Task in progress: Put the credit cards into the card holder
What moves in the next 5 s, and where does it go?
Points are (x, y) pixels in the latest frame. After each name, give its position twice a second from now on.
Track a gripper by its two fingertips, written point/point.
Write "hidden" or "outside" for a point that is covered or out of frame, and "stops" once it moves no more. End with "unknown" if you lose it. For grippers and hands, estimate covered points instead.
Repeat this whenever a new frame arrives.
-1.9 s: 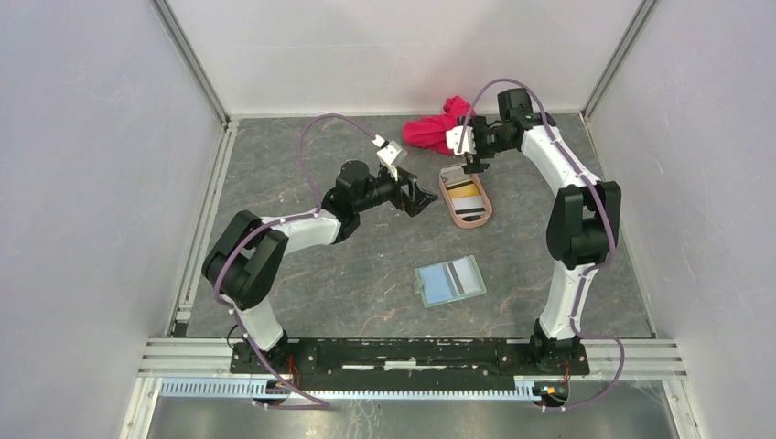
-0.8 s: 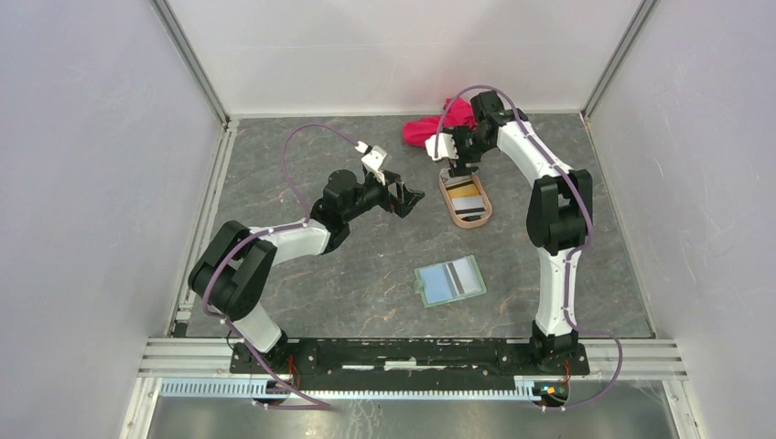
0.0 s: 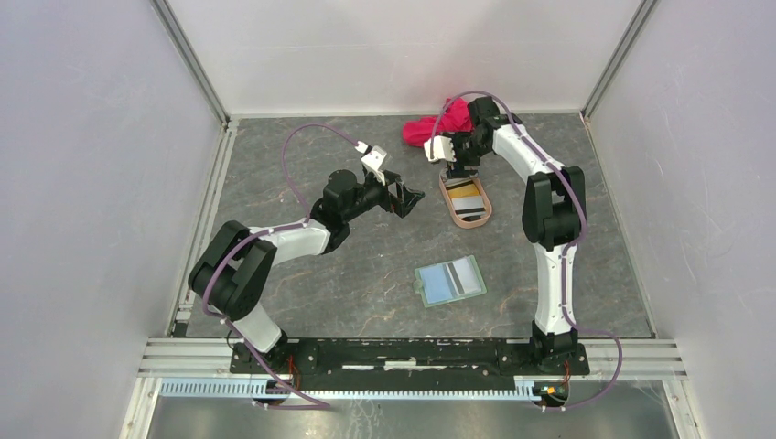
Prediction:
robot's right gripper: (457, 176)/(452, 152) (457, 177)/(452, 156) (456, 176)/(453, 156) (456, 175)/(453, 158) (457, 173)/(453, 157) (457, 170)/(454, 159) (456, 168)/(455, 166) (457, 167)/(457, 167) (456, 168)/(456, 168) (459, 181)/(457, 173) (462, 182)/(458, 165)

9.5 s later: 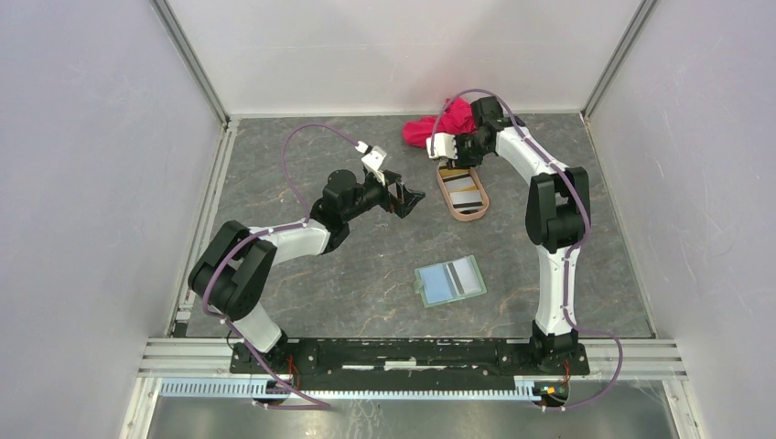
orange credit card: (456, 173) (456, 173) (456, 173) (456, 173) (455, 171) (454, 169) (453, 169) (453, 197) (452, 228) (451, 252) (449, 245)
robot's left gripper: (402, 177)/(424, 193) (402, 177)/(424, 193) (402, 176)/(423, 193) (402, 176)/(423, 193) (402, 176)/(423, 193) (401, 176)/(423, 193) (401, 176)/(423, 193) (400, 176)/(420, 193) (406, 226)/(414, 248) (407, 253)/(419, 283) (423, 244)/(435, 250)
robot's right gripper: (459, 167)/(457, 152) (454, 169)/(450, 144) (452, 168)/(449, 148) (452, 168)/(450, 153) (453, 163)/(451, 150) (453, 159)/(453, 158) (454, 161)/(454, 161) (460, 163)/(460, 163) (460, 223)/(460, 223) (455, 249)/(455, 249) (449, 235)/(449, 235)

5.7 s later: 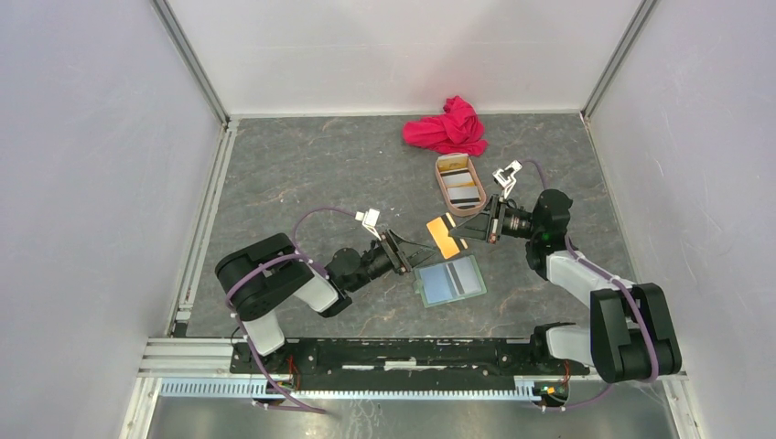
orange credit card: (446, 235) (445, 238) (443, 240) (443, 256) (443, 273) (444, 283) stops
robot's left gripper: (434, 250)/(439, 248) (433, 245)/(437, 244) (440, 240)/(441, 240) (432, 256)/(432, 256) (442, 270)/(442, 270) (440, 286)/(440, 286) stops
robot's right gripper: (449, 232)/(449, 232) (448, 234)/(448, 234) (446, 236)/(446, 236) (457, 230)/(465, 212) (476, 239)/(481, 233) (474, 250)/(479, 245) (470, 255)/(475, 250) stops

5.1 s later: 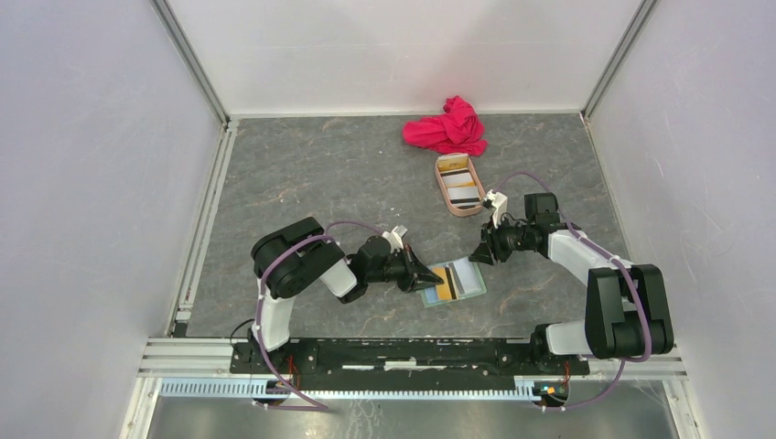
robot's right gripper: (469, 257)/(474, 252) (469, 257)/(474, 252) (469, 257)/(474, 252) (469, 258)/(474, 252) (469, 258)/(474, 252) (468, 259)/(473, 252) (448, 276)/(448, 276) (434, 296)/(434, 296) (434, 288)/(434, 288) (439, 291)/(439, 291) (443, 288)/(443, 288)

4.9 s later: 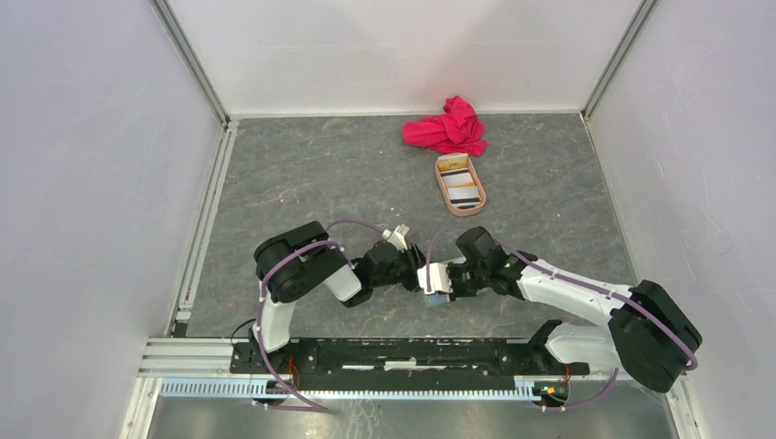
orange credit card: (450, 280) (452, 279) (452, 279) (452, 279) (453, 278) (455, 277) (459, 275) (461, 275) (463, 274) stops
robot's left gripper: (444, 279)/(449, 275) (444, 279)/(448, 276) (442, 281)/(445, 278) (439, 283)/(441, 281) (441, 281)/(443, 279) (446, 277)/(449, 276) (450, 274)/(452, 273) (450, 272)/(452, 271) (453, 273)/(455, 272) (458, 272)/(459, 271) (460, 272)/(462, 271)
robot's right gripper: (442, 288)/(442, 288) (453, 270)/(453, 270) (469, 251)/(469, 251) (471, 251)/(471, 251) (477, 250)/(477, 250) (481, 253)/(481, 253) (481, 255)/(481, 255) (487, 256)/(487, 256) (482, 263)/(482, 263) stops

